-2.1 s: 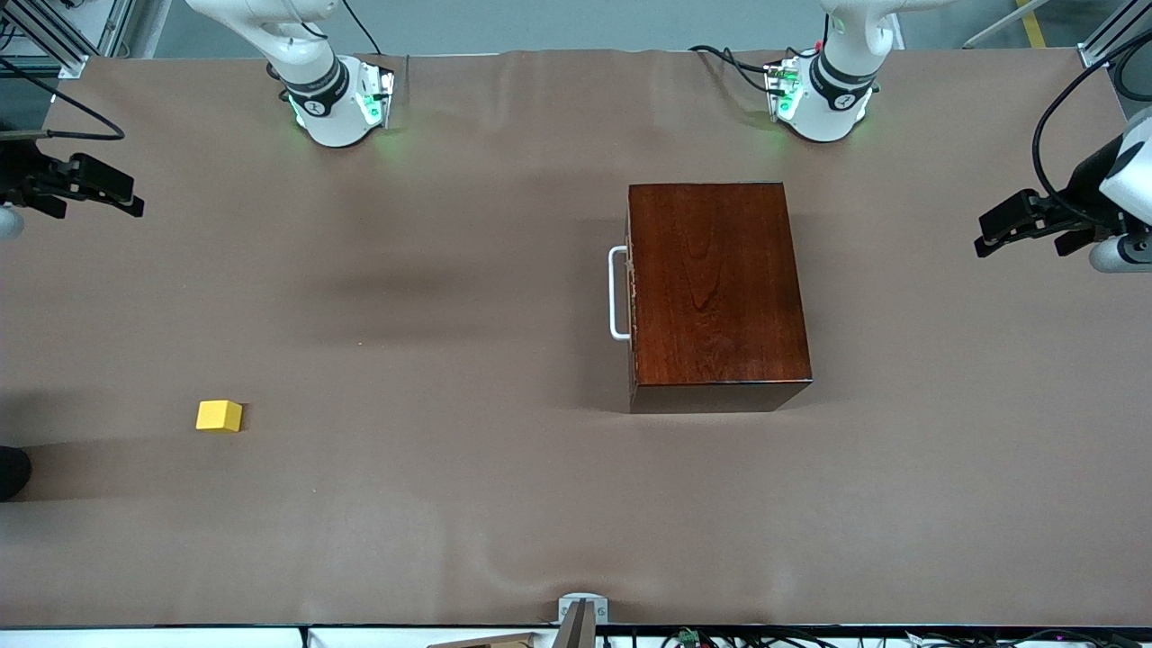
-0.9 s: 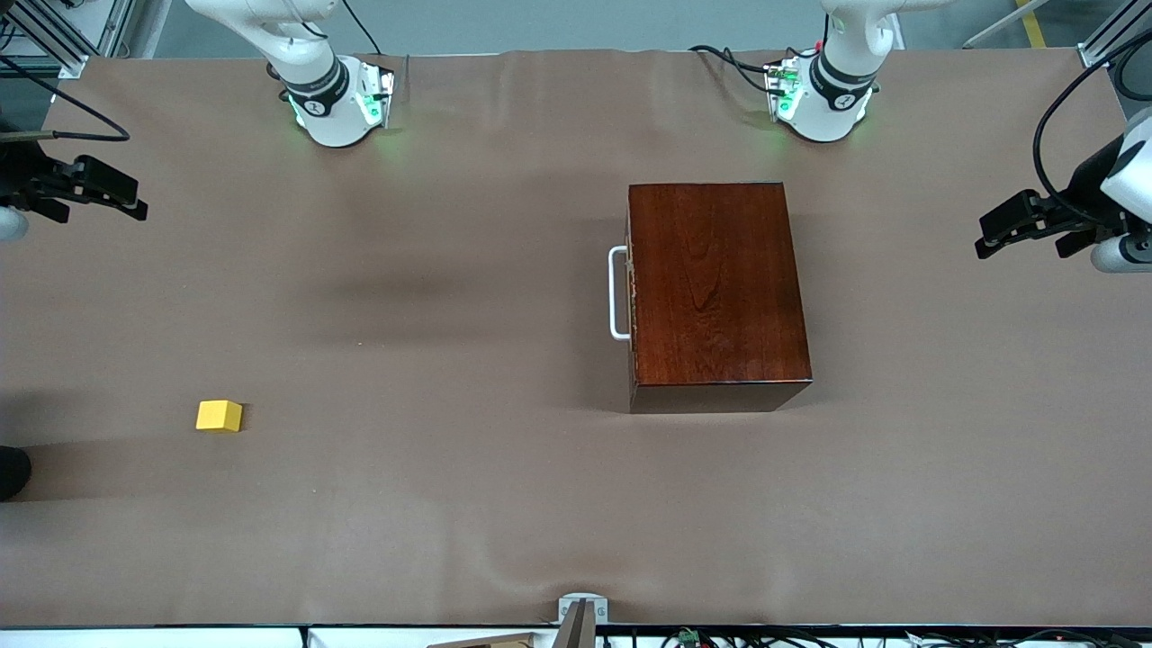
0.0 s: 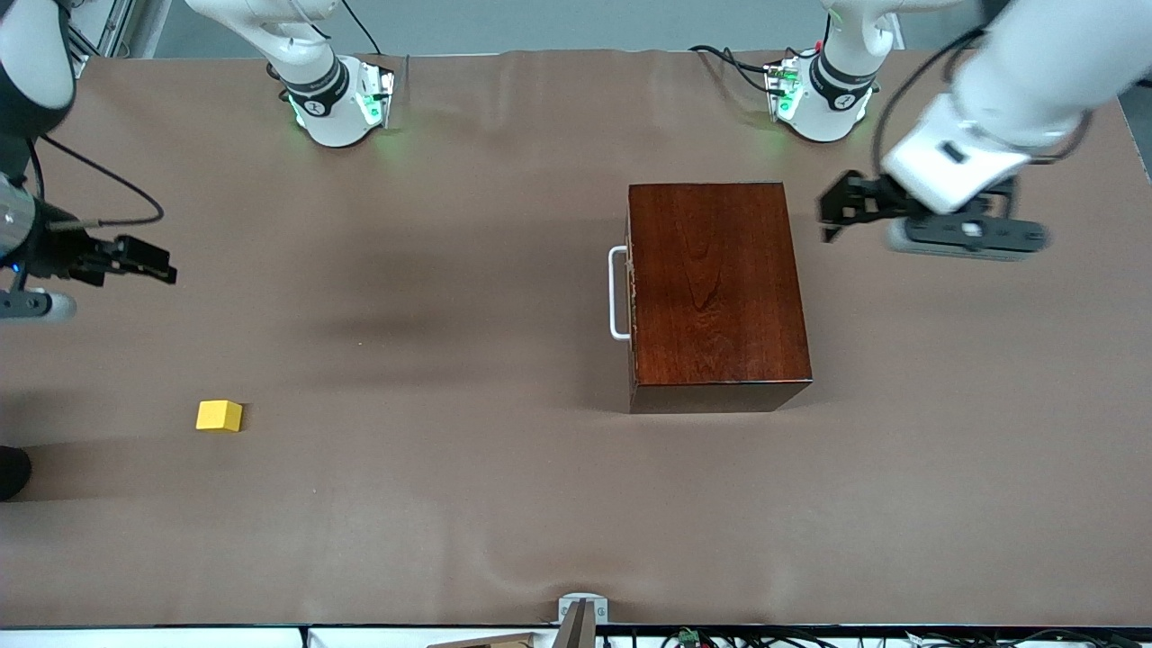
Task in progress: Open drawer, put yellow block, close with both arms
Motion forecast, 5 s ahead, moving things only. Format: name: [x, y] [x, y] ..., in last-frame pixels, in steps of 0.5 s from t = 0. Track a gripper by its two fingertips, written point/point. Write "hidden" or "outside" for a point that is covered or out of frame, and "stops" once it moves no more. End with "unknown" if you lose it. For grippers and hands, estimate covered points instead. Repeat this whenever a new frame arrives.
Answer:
wooden drawer with white handle: [686, 297] [686, 297] [686, 297] [686, 297] [686, 297] [686, 297] [686, 297] [684, 297] [673, 297] [657, 297] [639, 297]
robot's left gripper: [822, 236]/[896, 243] [633, 221]/[701, 222] [564, 244]/[624, 244] [552, 270]/[607, 268] [565, 285]/[617, 282] [571, 291]/[621, 288] [565, 293]/[615, 291] [563, 296]/[612, 294] [546, 302]/[595, 301] [530, 302]/[581, 301] [516, 301]/[566, 301]
robot's right gripper: [106, 281]/[172, 279] [157, 369]/[214, 369] [176, 398]/[229, 391] [192, 417]/[242, 407] [183, 419]/[232, 409] [194, 426]/[241, 417] [202, 423]/[230, 418] [214, 433]/[242, 425] [218, 427]/[247, 418] [215, 425]/[245, 411] [214, 428]/[241, 407]

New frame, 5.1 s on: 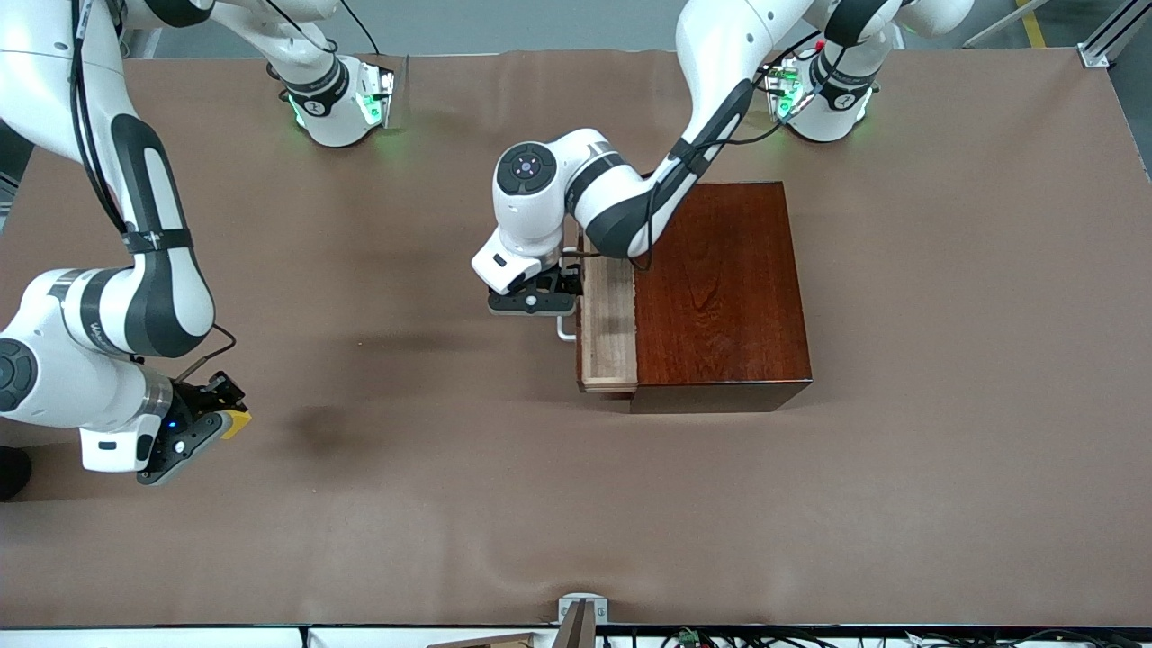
yellow block: [229, 421] [227, 428] [230, 428] [230, 425] [229, 422] [229, 418] [308, 393] [397, 366] [475, 336] [532, 318] [568, 311]
wooden drawer with white handle: [635, 297] [615, 297] [603, 297] [599, 297] stops
robot's left gripper: [511, 299]/[561, 300] [492, 295]/[542, 298] [477, 295]/[528, 298] [473, 296]/[525, 300] [467, 290]/[519, 295] [465, 284]/[519, 289] [585, 274]/[652, 269] [771, 262]/[847, 260] [895, 264]/[973, 266] [964, 265]/[1042, 267] [972, 253]/[1048, 253]
robot's right gripper: [213, 430]/[240, 407] [211, 441]/[234, 414] [215, 442]/[237, 414] [212, 444]/[233, 415] [189, 446]/[204, 413] [220, 438]/[227, 404] [282, 422]/[279, 389] [392, 386]/[381, 356] [491, 341]/[481, 310] [542, 325]/[536, 295] [577, 321]/[571, 292]

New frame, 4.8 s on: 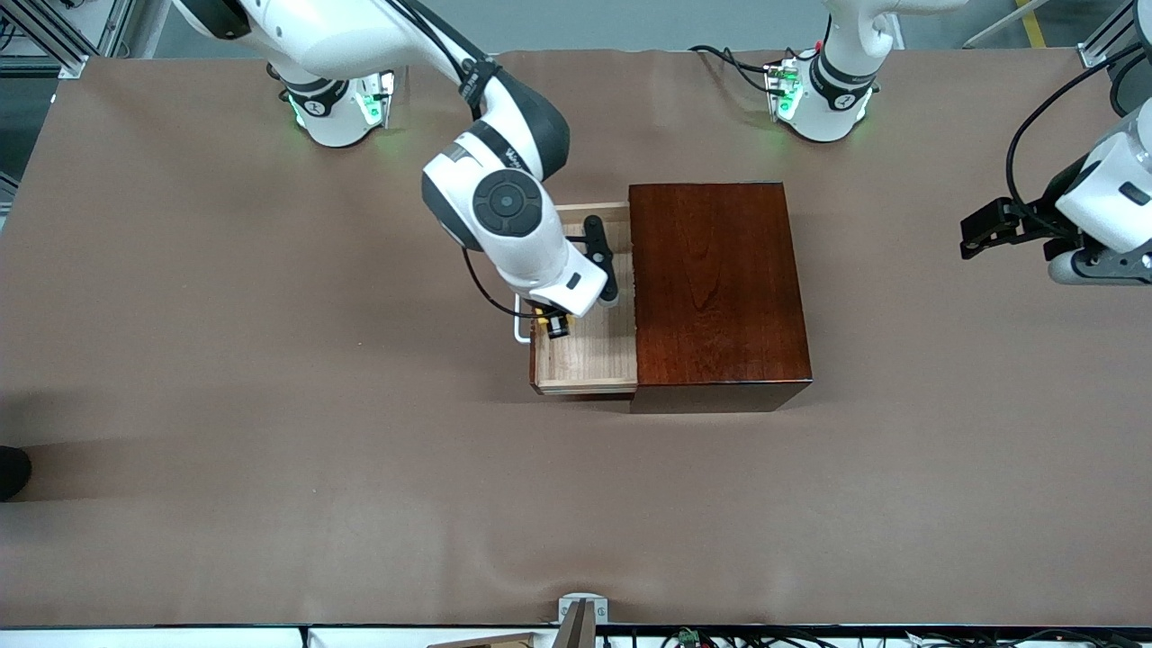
yellow block: [556, 317] [580, 304] [585, 303] stops
robot's left gripper: [966, 253]/[1043, 254] [969, 258]/[1045, 258] [967, 258]/[1043, 258] [967, 258]/[1043, 258] [951, 257]/[1027, 259] [889, 250]/[964, 260] [780, 226]/[850, 251] [697, 186]/[759, 225] [624, 204]/[671, 257] [553, 229]/[580, 286] [513, 259]/[531, 314]
robot's right gripper: [561, 324]/[555, 294] [585, 316]/[580, 287] [593, 316]/[590, 288] [595, 327]/[590, 279] [551, 328]/[554, 275] [374, 390]/[407, 334] [208, 382]/[274, 341] [45, 326]/[133, 305] outside/[79, 256] [32, 231]/[102, 234] [51, 230]/[122, 230]

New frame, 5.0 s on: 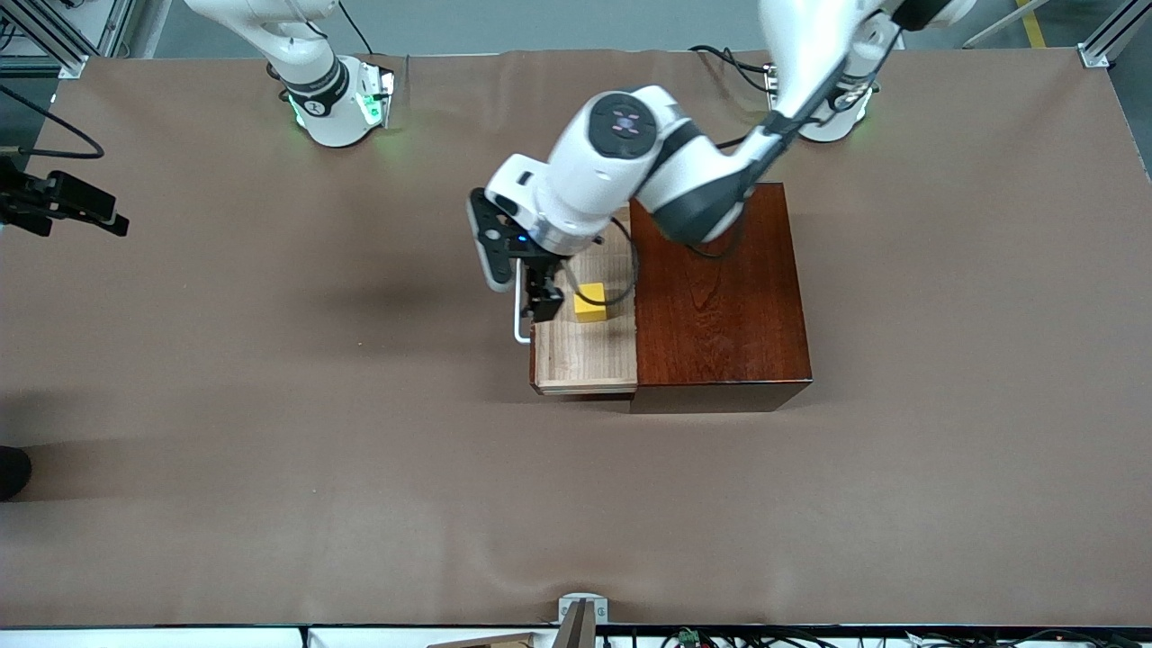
yellow block: [590, 302] [590, 302] [590, 302] [590, 302] [601, 302] [609, 302] [616, 302] hidden hidden hidden hidden
wooden drawer with white handle: [592, 297] [592, 297] [592, 297] [592, 297] [605, 299] [613, 299] [621, 299] [645, 298] [676, 297] [688, 297] [688, 297]
robot's left gripper: [509, 259]/[526, 314] [503, 283]/[506, 332] [509, 292]/[508, 339] [520, 286]/[521, 334] [534, 287]/[536, 335] [547, 286]/[549, 335] [553, 286]/[554, 335] [573, 287]/[574, 335] [606, 285]/[609, 334] [626, 284]/[630, 334] [612, 293]/[624, 341]

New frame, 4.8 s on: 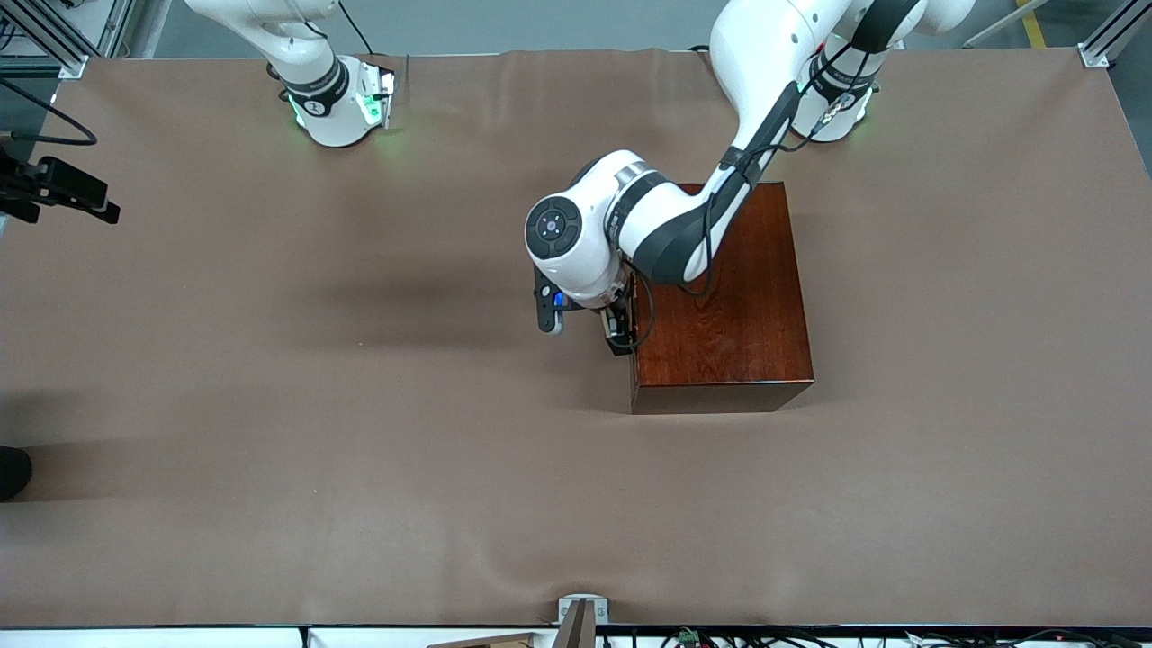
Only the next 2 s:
robot's left gripper: [621, 287]/[628, 336] [597, 294]/[627, 337] [690, 314]/[757, 336] [866, 320]/[943, 324] [961, 279]/[1037, 282]

